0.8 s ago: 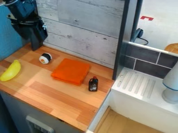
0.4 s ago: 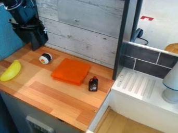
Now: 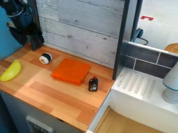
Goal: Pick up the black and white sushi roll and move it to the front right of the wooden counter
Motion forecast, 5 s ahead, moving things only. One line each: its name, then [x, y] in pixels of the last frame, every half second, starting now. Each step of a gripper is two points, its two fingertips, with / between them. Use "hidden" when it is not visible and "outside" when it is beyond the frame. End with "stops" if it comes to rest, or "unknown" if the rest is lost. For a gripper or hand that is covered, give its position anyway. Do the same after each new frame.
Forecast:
black and white sushi roll: [46, 58] [46, 58] [46, 58] [46, 58] [46, 59] [48, 60] [50, 60] [65, 72] [77, 87] [79, 94] [80, 99]
black robot gripper: [23, 46]/[37, 49] [22, 49]/[37, 52] [26, 53]/[41, 55] [34, 53]/[48, 55] [41, 54]/[52, 56] [46, 57]/[53, 59] [48, 57]/[54, 59] [63, 71]/[69, 73] [76, 86]/[81, 89] [78, 93]/[83, 96] [79, 97]/[84, 100]

